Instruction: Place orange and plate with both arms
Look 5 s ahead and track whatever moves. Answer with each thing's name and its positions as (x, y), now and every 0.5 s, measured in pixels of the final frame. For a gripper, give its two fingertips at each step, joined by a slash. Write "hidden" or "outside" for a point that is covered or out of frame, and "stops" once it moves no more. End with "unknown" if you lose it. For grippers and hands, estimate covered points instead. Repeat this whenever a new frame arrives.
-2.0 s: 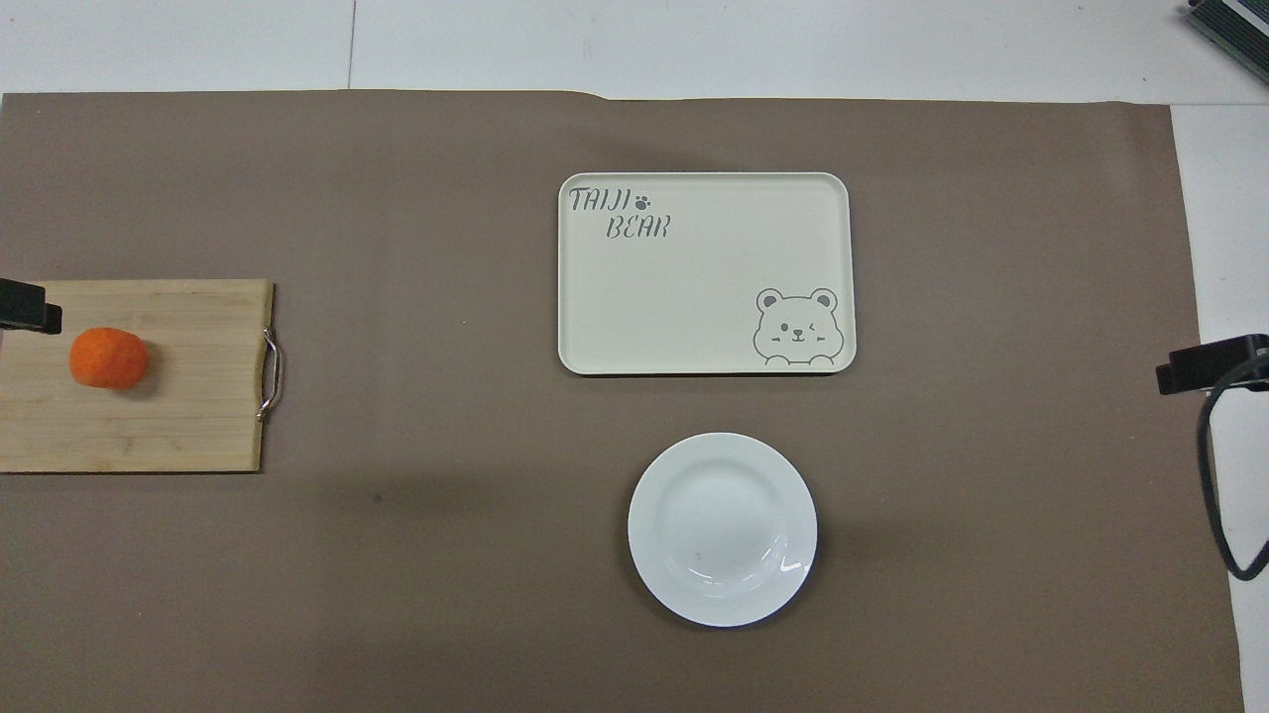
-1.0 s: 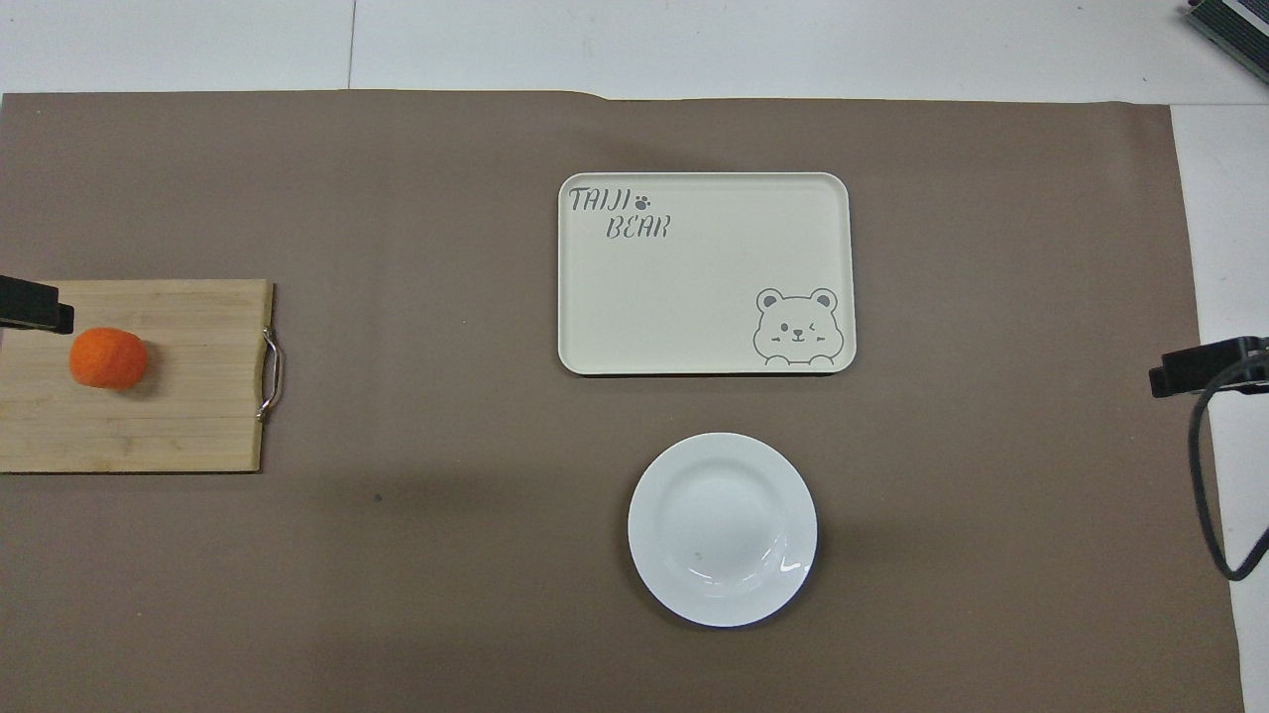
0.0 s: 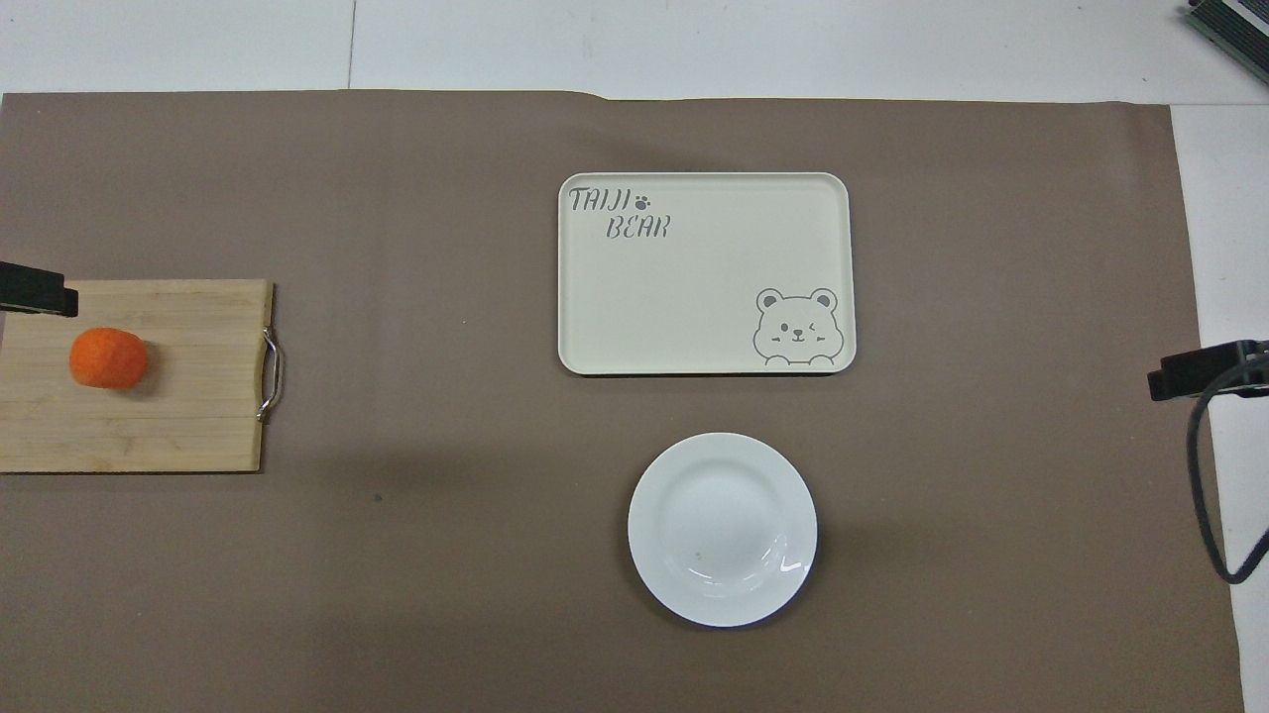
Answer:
orange: (109, 358) (109, 358) (109, 358) (109, 358) (109, 358) (104, 352) (135, 335) (360, 361) hidden hidden hidden
robot's left gripper: (62, 296)/outside (65, 300)/outside (82, 319)/outside (124, 337)/(47, 322) (135, 354)/(61, 341) (134, 348)/(76, 337) (172, 328)/(109, 313) (388, 338)/(325, 327) (583, 409)/(523, 392) (712, 475)/(654, 455) (742, 513)/(687, 493)

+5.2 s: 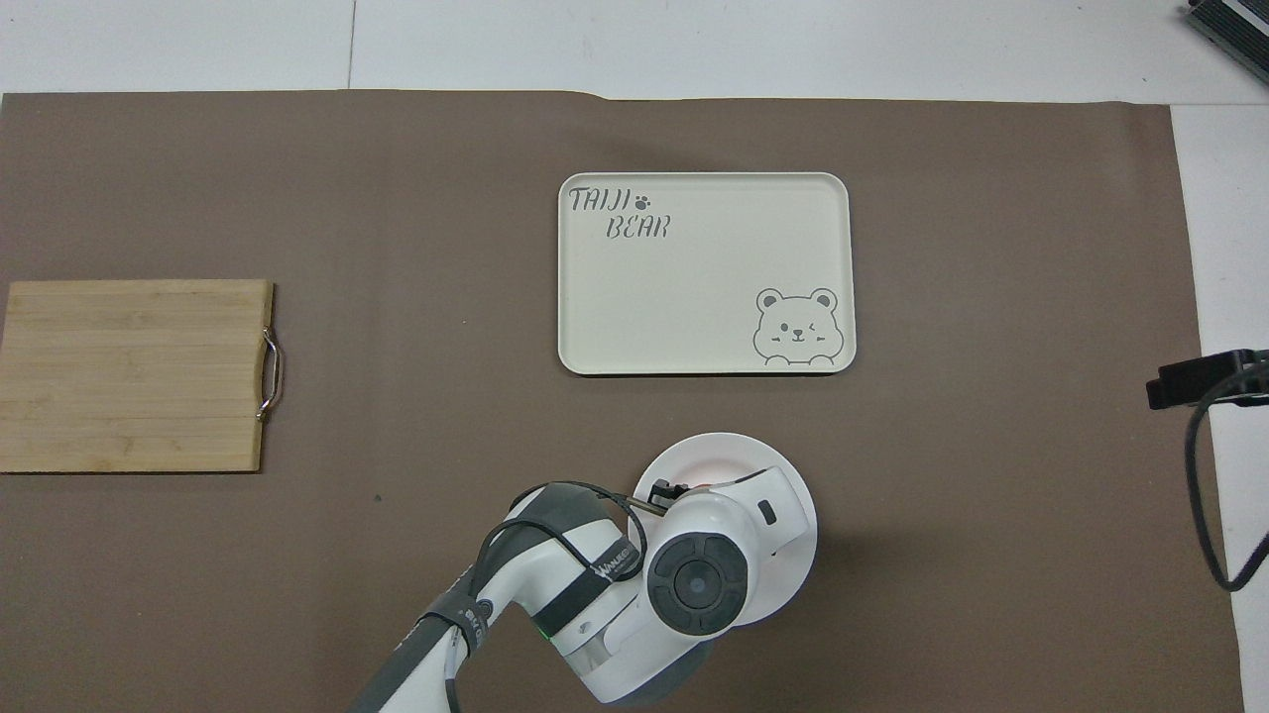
robot's left gripper: (744, 510)/(686, 490) (746, 501)/(676, 478) (635, 436)/(555, 423) (347, 303)/(257, 295) (115, 288)/outside (77, 307)/outside (80, 323)/outside (79, 321)/outside stops
robot's right gripper: outside/(1160, 395) outside/(1158, 398) (1184, 439)/(1094, 437) (1001, 455)/(940, 466) (946, 478)/(895, 494) (887, 495)/(841, 515) (850, 520)/(807, 535) (829, 531)/(791, 544) (817, 537)/(781, 548) (803, 540)/(780, 547) (788, 543)/(786, 544)

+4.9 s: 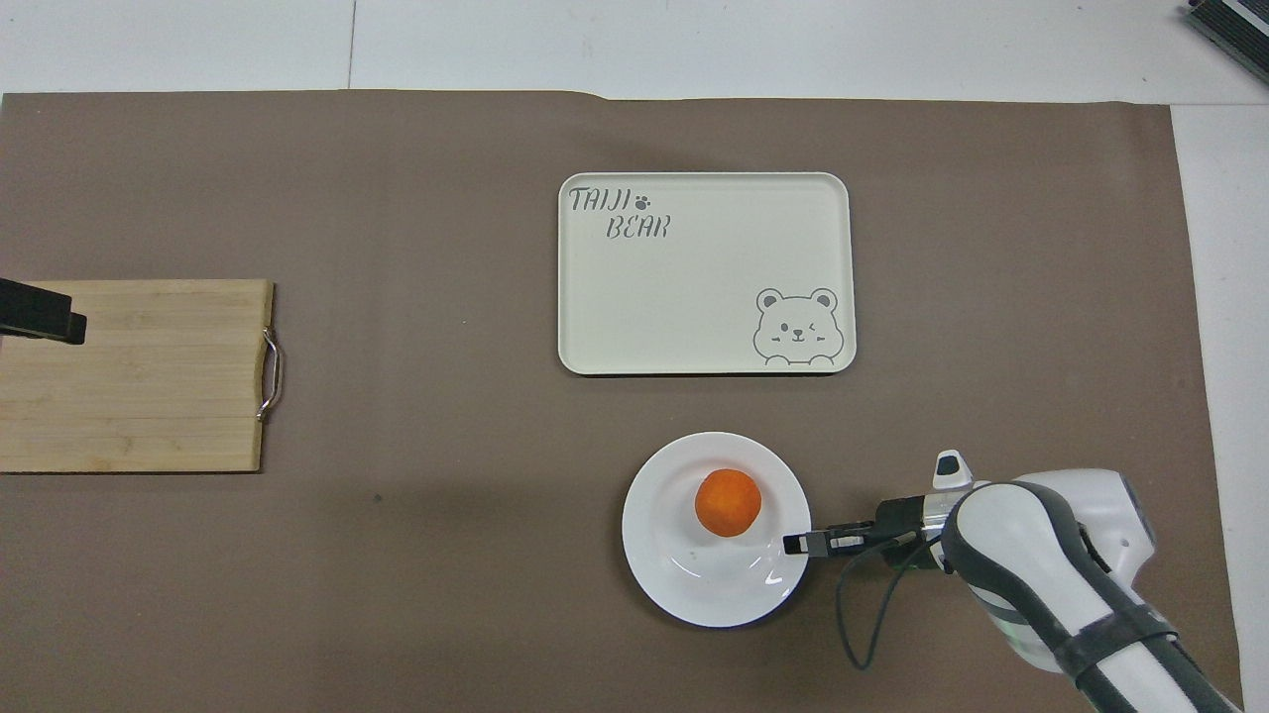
orange: (728, 501) (662, 497) (648, 434) (642, 337) (672, 214) (674, 200) (676, 218) (677, 232) stops
white round plate: (716, 529) (704, 523) (682, 471) (674, 374) (700, 255) (698, 238) (702, 253) (704, 267) stops
robot's right gripper: (789, 544)/(786, 544) (778, 536)/(777, 536) (757, 492)/(756, 492) (751, 405)/(750, 405) (774, 289)/(773, 287) (765, 272)/(764, 271) (771, 285)/(769, 284) (770, 298)/(768, 296) (792, 297)/(776, 284) (905, 272)/(851, 258) (1014, 279)/(938, 266)

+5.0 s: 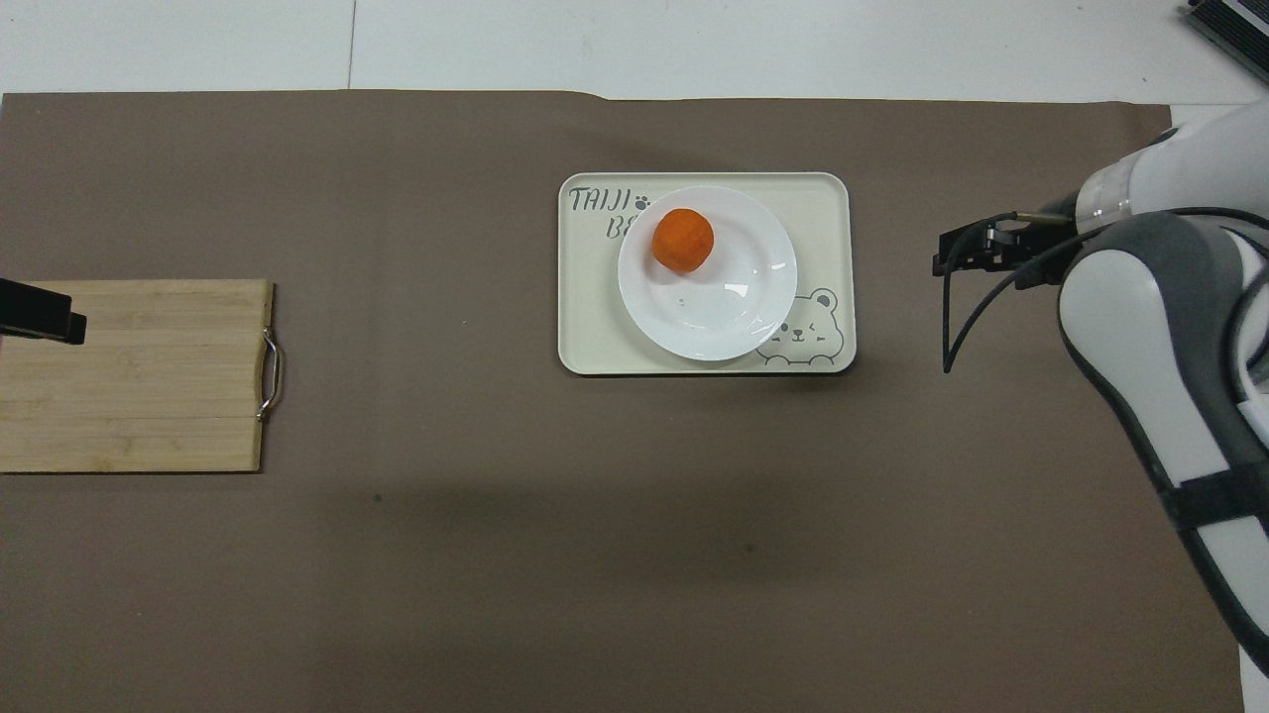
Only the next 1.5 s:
robot's right gripper: (1014, 279)/(938, 266) (1156, 312)/(1060, 300) (1237, 352)/(1126, 340) outside/(1156, 359)

